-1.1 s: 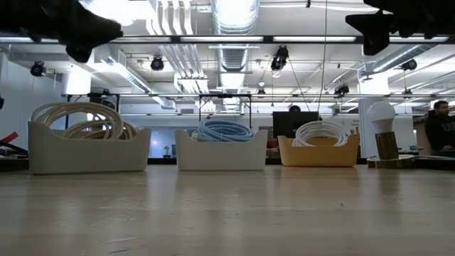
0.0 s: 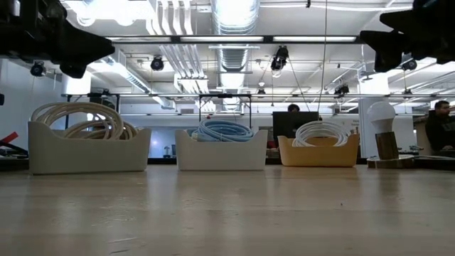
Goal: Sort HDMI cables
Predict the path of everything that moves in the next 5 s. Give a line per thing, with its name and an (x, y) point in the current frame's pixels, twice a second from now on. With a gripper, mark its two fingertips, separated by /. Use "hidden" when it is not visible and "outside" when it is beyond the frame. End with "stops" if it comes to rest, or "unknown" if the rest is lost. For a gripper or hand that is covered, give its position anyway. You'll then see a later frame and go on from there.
robot's left gripper: (112, 51)/(110, 46) (113, 58)/(110, 54) (114, 66)/(111, 63) (115, 68)/(112, 65) stops
robot's right gripper: (377, 20)/(360, 34) (379, 27)/(361, 41) (379, 35)/(361, 49) (379, 48)/(361, 60) (379, 53)/(361, 64) stops

